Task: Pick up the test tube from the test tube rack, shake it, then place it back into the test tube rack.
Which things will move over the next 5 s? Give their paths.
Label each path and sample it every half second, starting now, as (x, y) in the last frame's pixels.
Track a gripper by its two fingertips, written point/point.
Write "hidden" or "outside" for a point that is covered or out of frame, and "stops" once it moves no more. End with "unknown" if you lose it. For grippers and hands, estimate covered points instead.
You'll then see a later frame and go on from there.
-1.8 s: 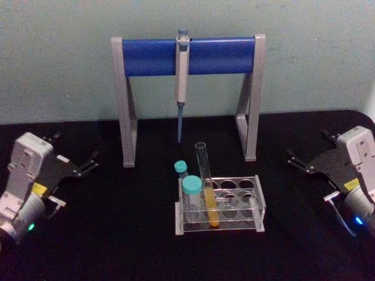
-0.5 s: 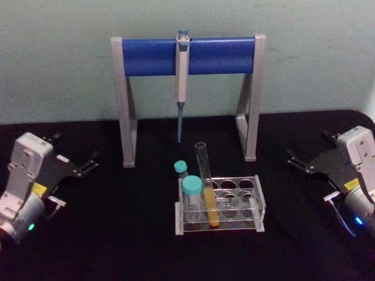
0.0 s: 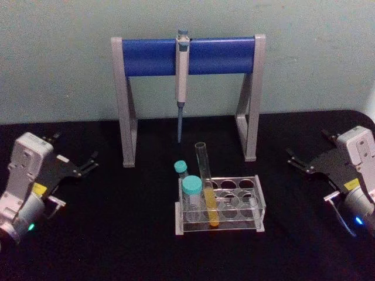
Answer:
robot's right gripper: (291, 150)/(324, 132) (291, 150)/(324, 132) (291, 150)/(324, 132) (291, 150)/(325, 132) (287, 159)/(321, 140) (258, 178)/(286, 155) (222, 195)/(243, 166) (206, 183)/(227, 156) (197, 180)/(217, 153) (191, 179)/(211, 152) (190, 178)/(209, 151)

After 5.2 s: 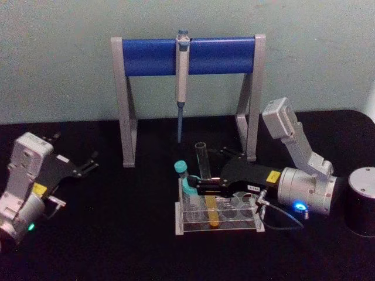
glass test tube with orange liquid: (207, 184) (207, 184) (208, 183) (208, 182) (210, 177) (215, 168) (218, 149) (221, 131) (221, 133) stops
robot's right gripper: (190, 178)/(210, 151) (193, 172)/(205, 155) (198, 167)/(203, 160) (198, 167)/(203, 160) (201, 160)/(206, 154) (209, 154)/(215, 147) (215, 123)/(221, 117) (217, 113)/(223, 107) (233, 112)/(239, 107) (229, 130)/(234, 123) (220, 115)/(226, 109)

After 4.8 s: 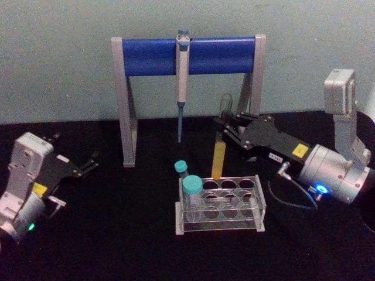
glass test tube with orange liquid: (221, 136) (227, 130) (224, 140) (221, 143) (225, 132) (232, 130) (242, 140) (231, 142) (224, 131) (227, 126) (228, 127)
robot's right gripper: (218, 119)/(224, 113) (224, 112)/(230, 107) (237, 126)/(243, 120) (217, 123)/(223, 117) (224, 111)/(231, 105) (228, 110)/(234, 104) (245, 118)/(251, 112) (223, 133)/(229, 126) (220, 110)/(227, 104) (224, 107)/(230, 101) (225, 106)/(232, 100)

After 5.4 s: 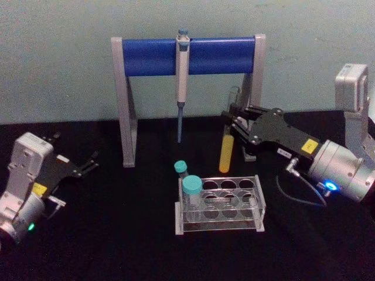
glass test tube with orange liquid: (229, 129) (224, 144) (219, 159) (217, 165) (216, 172) (214, 179) (213, 185) (214, 186) (210, 184) stops
robot's right gripper: (226, 113)/(232, 107) (217, 137)/(223, 130) (214, 144)/(220, 138) (212, 149)/(218, 143) (211, 157)/(216, 150) (209, 163)/(214, 157) (208, 170)/(213, 163) (209, 170)/(214, 164) (206, 172)/(215, 161) (200, 178)/(220, 155) (200, 180)/(222, 154)

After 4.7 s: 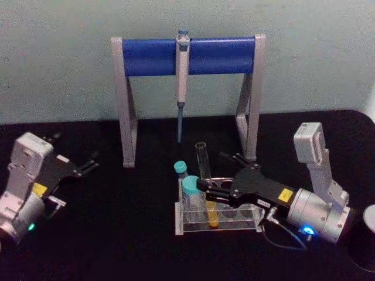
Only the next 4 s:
robot's right gripper: (200, 180)/(222, 154) (199, 175)/(222, 149) (230, 127)/(260, 103) (275, 124)/(312, 110) (279, 155)/(314, 144) (273, 173)/(307, 164) stops

